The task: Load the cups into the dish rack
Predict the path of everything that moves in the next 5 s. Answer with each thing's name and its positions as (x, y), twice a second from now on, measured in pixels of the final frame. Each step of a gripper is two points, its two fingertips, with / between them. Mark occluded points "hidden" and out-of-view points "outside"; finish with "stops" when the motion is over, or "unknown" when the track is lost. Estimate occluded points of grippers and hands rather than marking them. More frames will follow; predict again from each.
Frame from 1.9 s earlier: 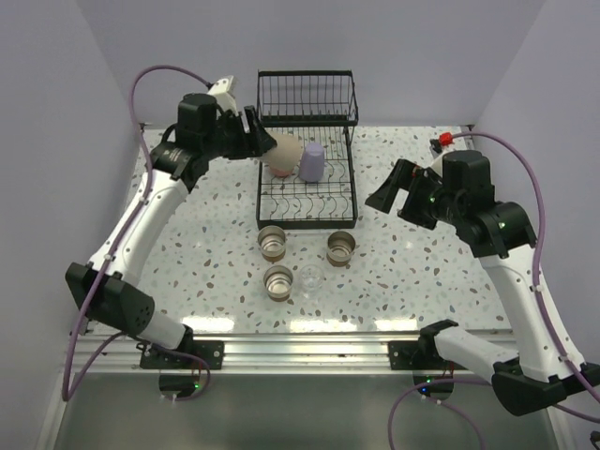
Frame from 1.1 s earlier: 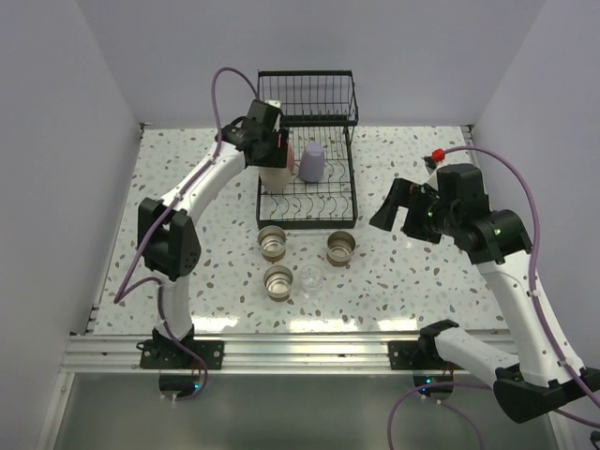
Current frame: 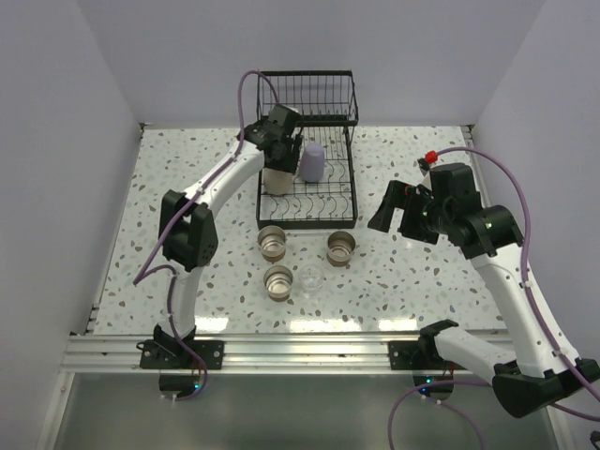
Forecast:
cream steel cup with brown band: (340, 248) (340, 248) (340, 248) (340, 248) (340, 248) (344, 243) (350, 233) (364, 231) (334, 219) (321, 202) (315, 199)
robot's left gripper: (266, 164)/(289, 169) (259, 162)/(290, 169) (238, 150)/(275, 153) (230, 195)/(265, 194) (238, 188)/(273, 187) (252, 185)/(285, 185) (251, 180)/(285, 179) (260, 192)/(291, 190) (277, 192)/(289, 186) (282, 199)/(288, 194) (284, 204)/(285, 200)
robot's right gripper: (371, 224)/(402, 232) (371, 225)/(402, 233) (344, 243)/(375, 246) (324, 237)/(351, 235) (320, 243)/(335, 241) (326, 246)/(333, 245) (335, 241)/(335, 241) (366, 223)/(367, 223) (337, 208)/(337, 208) (332, 195)/(332, 196) (323, 195)/(323, 195)

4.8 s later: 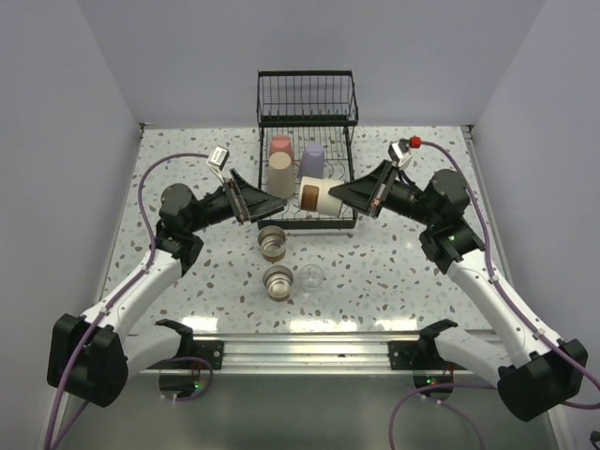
cream steel cup with brown band: (321, 196) (304, 206) (297, 209) (297, 209) (297, 197) (287, 178) (285, 187) (279, 194) (275, 199) (273, 202) (271, 202)
robot's left gripper: (282, 206)/(285, 201) (287, 201)/(286, 199) (288, 206)/(289, 203) (286, 207)/(288, 205) (284, 200)/(289, 198) (268, 168)/(286, 167) (272, 180)/(295, 184) (264, 184)/(287, 188) (265, 192)/(287, 196) (259, 197)/(284, 201) (254, 193)/(285, 199)
robot's right gripper: (330, 192)/(330, 192) (313, 200)/(313, 200) (306, 202)/(306, 203) (306, 203)/(306, 203) (310, 206)/(321, 216) (344, 232)/(363, 238) (353, 242)/(374, 245) (357, 244)/(378, 247) stops

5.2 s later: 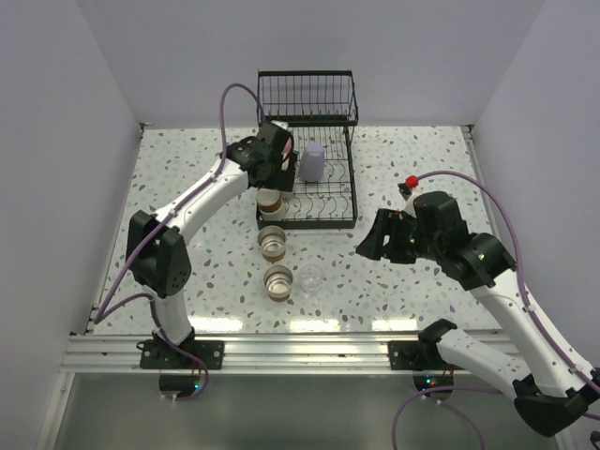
clear glass cup: (310, 279) (310, 279) (310, 279) (310, 279) (310, 279) (313, 277) (325, 268) (342, 239) (352, 207) (337, 185) (314, 184)
robot's left gripper: (253, 181)/(285, 187) (234, 161)/(271, 163) (221, 196)/(257, 197) (219, 197)/(256, 197) (220, 197)/(256, 198) (220, 197)/(256, 199) (220, 198)/(256, 199) (222, 198)/(259, 199) (240, 194)/(272, 195) (265, 191)/(290, 196) (263, 187)/(273, 190)
robot's right gripper: (358, 249)/(379, 251) (328, 266)/(351, 261) (306, 272)/(327, 266) (296, 278)/(315, 273) (297, 280)/(309, 277) (301, 280)/(303, 279) (316, 272)/(317, 271) (335, 240)/(337, 239) (354, 212)/(356, 212) (339, 180)/(340, 181) (327, 181)/(327, 181)

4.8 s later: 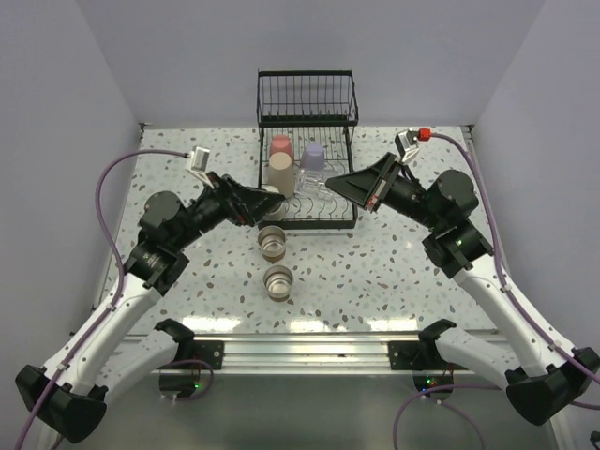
clear glass cup: (315, 185) (313, 182) (291, 197) (291, 195) (292, 193) (298, 177) (317, 169) (307, 183) (301, 198) (298, 205) (297, 206)
robot's left gripper: (266, 190)/(282, 194) (275, 184)/(278, 189) (286, 188)/(285, 194) (286, 187)/(286, 194) (287, 187)/(287, 191) (291, 170)/(294, 173) (308, 159)/(322, 160) (300, 180)/(316, 184) (292, 196)/(308, 201) (290, 202)/(305, 207) (286, 202)/(312, 211)
robot's right gripper: (328, 181)/(328, 182) (325, 180)/(325, 180) (300, 194)/(300, 195) (300, 192)/(300, 192) (303, 191)/(304, 191) (328, 193)/(350, 199) (376, 215)/(408, 221) (384, 220)/(417, 226) (384, 222)/(418, 228) stops

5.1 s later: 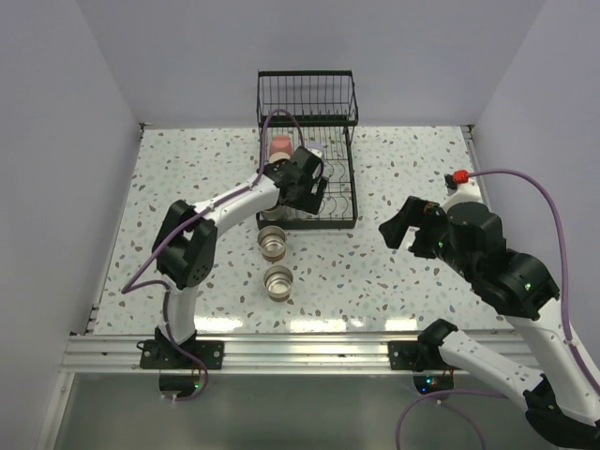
cream steel cup with brown band: (278, 282) (278, 282) (278, 282) (279, 283) (280, 285) (285, 285) (305, 272) (317, 261) (320, 246) (308, 218) (291, 206)
robot's left gripper: (286, 200)/(313, 209) (283, 165)/(316, 172) (215, 188)/(250, 186) (207, 206)/(243, 203) (209, 208)/(244, 205) (210, 211)/(245, 208) (220, 212)/(253, 207) (240, 205)/(269, 203) (267, 198)/(287, 202) (290, 186)/(284, 196) (292, 187)/(279, 196)
robot's right gripper: (381, 225)/(415, 231) (353, 232)/(385, 231) (301, 273)/(323, 267) (286, 283)/(302, 278) (291, 282)/(298, 280) (296, 282)/(296, 282) (321, 269)/(322, 269) (334, 258)/(335, 258) (337, 248)/(338, 249) (325, 222)/(326, 222) (307, 210)/(307, 210)

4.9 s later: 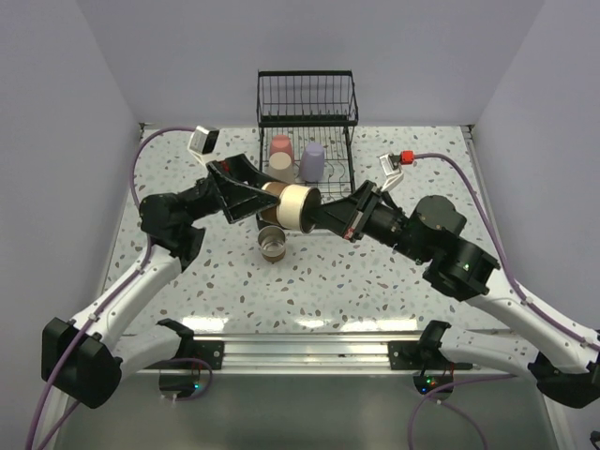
cream steel cup with brown band: (291, 206) (292, 203) (296, 199) (308, 158) (333, 171) (331, 181) (326, 188) (323, 187) stops
robot's left gripper: (292, 186)/(279, 196) (289, 190)/(278, 198) (291, 185)/(285, 193) (294, 147)/(309, 149) (318, 158)/(341, 163) (319, 169)/(341, 176) (315, 176)/(337, 185) (312, 177)/(334, 186) (308, 174)/(333, 185) (312, 162)/(341, 173) (278, 156)/(312, 163)
robot's right gripper: (306, 211)/(306, 211) (308, 208)/(308, 208) (312, 196)/(328, 202) (398, 211)/(425, 223) (431, 225)/(462, 238) (444, 224)/(477, 235) (437, 224)/(475, 231) (431, 224)/(473, 227) (428, 223)/(471, 223) (424, 224)/(467, 224) (399, 232)/(439, 229)

